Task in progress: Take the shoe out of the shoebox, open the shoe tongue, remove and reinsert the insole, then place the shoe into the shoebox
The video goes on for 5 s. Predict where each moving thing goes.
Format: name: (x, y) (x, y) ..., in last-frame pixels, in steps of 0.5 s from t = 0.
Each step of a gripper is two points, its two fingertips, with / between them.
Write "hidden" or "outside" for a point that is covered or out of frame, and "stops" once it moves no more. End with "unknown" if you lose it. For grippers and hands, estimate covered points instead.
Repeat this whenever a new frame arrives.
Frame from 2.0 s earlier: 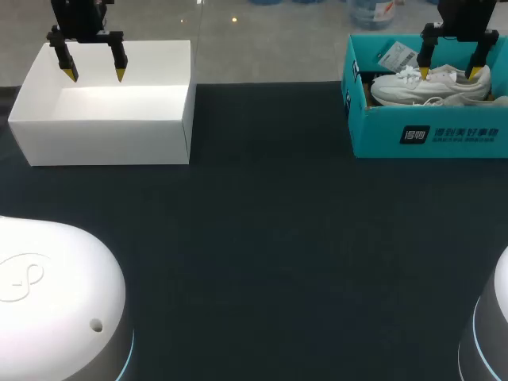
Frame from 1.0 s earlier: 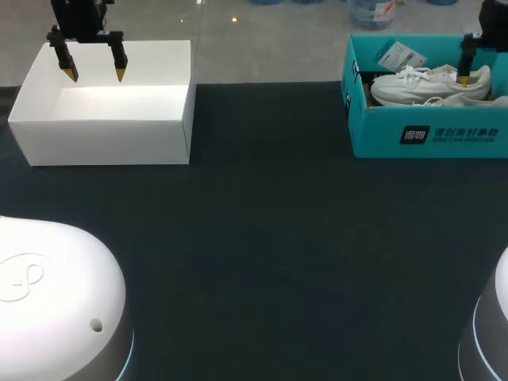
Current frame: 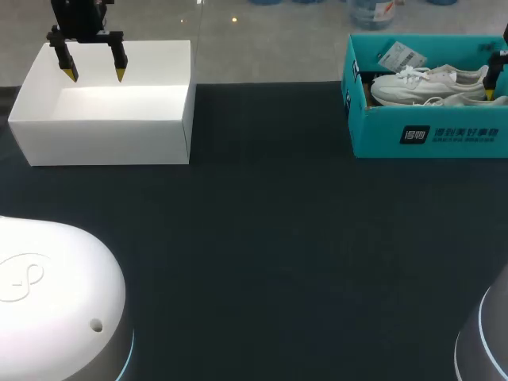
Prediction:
white sneaker: (452, 120) (452, 120) (452, 120) (448, 118) (454, 103) (464, 76) (464, 52) (458, 43) (428, 52) (373, 77) (323, 114)
robot's right gripper: (490, 98)/outside (485, 108)/outside (488, 118)/outside (503, 118)/(506, 118) outside outside outside outside (504, 31)/outside (449, 61)/(453, 61) (399, 101)/(404, 101)

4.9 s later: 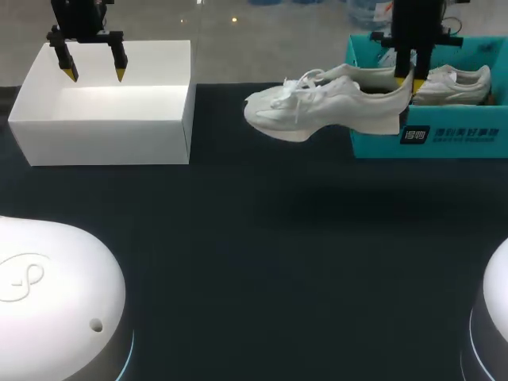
white sneaker: (330, 103) (294, 156) (292, 161) (290, 171) (284, 199) (276, 231) (270, 249) (272, 255) stops
robot's right gripper: (409, 90)/(413, 91) (374, 141)/(378, 142) (370, 150)/(374, 151) (368, 159)/(373, 160) (366, 187)/(370, 188) (349, 222)/(353, 223) (341, 240)/(345, 240) (335, 240)/(348, 242) (315, 219)/(359, 222) (326, 216)/(370, 212) (335, 203)/(374, 189)

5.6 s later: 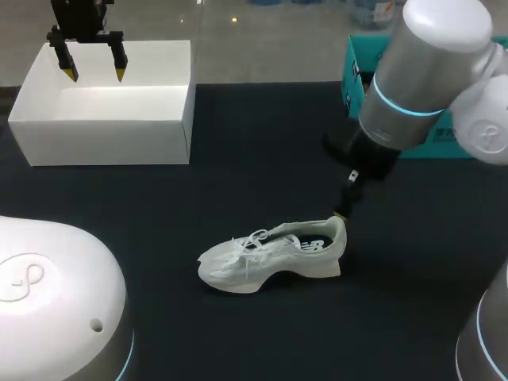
robot's right gripper: (341, 216)/(361, 185) (354, 214)/(353, 176) (363, 239)/(357, 201) (367, 248)/(360, 210) (363, 261)/(357, 223) (347, 260)/(340, 224) (339, 266)/(331, 231) (326, 266)/(320, 231) (321, 267)/(319, 235) (322, 270)/(322, 238) (322, 270)/(322, 238)

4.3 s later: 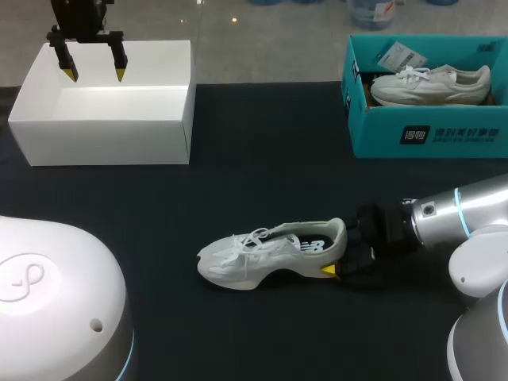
robot's left gripper: (78, 80)/(119, 80) (78, 80)/(119, 80) (78, 80)/(119, 80) (77, 83)/(119, 82) (91, 119)/(135, 113) (107, 162)/(153, 158) (106, 164)/(152, 160) (153, 200)/(199, 195) (196, 216)/(242, 216) (235, 224)/(280, 228) (265, 225)/(308, 231)

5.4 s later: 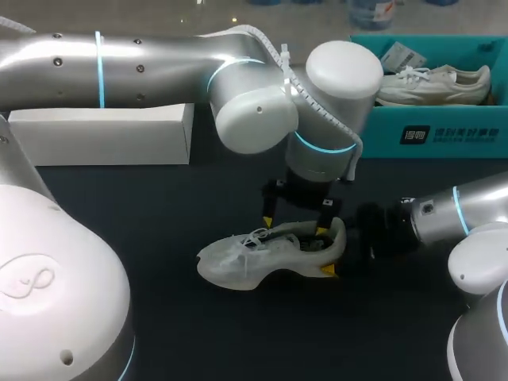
robot's left gripper: (273, 223)/(314, 231) (264, 228)/(303, 238) (252, 230)/(290, 236) (257, 228)/(277, 230) (247, 227)/(283, 231) (254, 228)/(273, 230) (259, 231)/(261, 231) (230, 227)/(233, 227) (197, 240)/(217, 238) (188, 239)/(231, 239) (204, 223)/(240, 238)

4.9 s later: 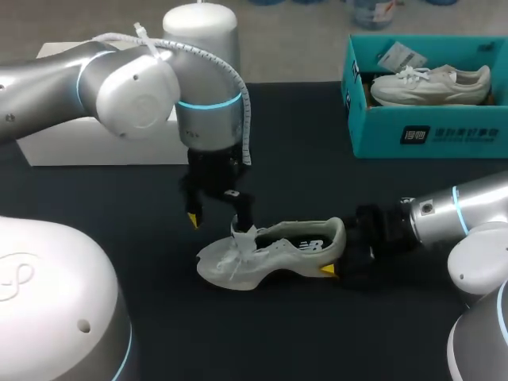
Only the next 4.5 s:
robot's left gripper: (200, 228)/(238, 240) (224, 201)/(250, 226) (235, 194)/(254, 224) (253, 193)/(263, 214) (272, 208)/(272, 209) (284, 220)/(284, 221) (304, 236)/(304, 236) (310, 238)/(310, 239) (302, 239)/(302, 239) (298, 252)/(298, 253)

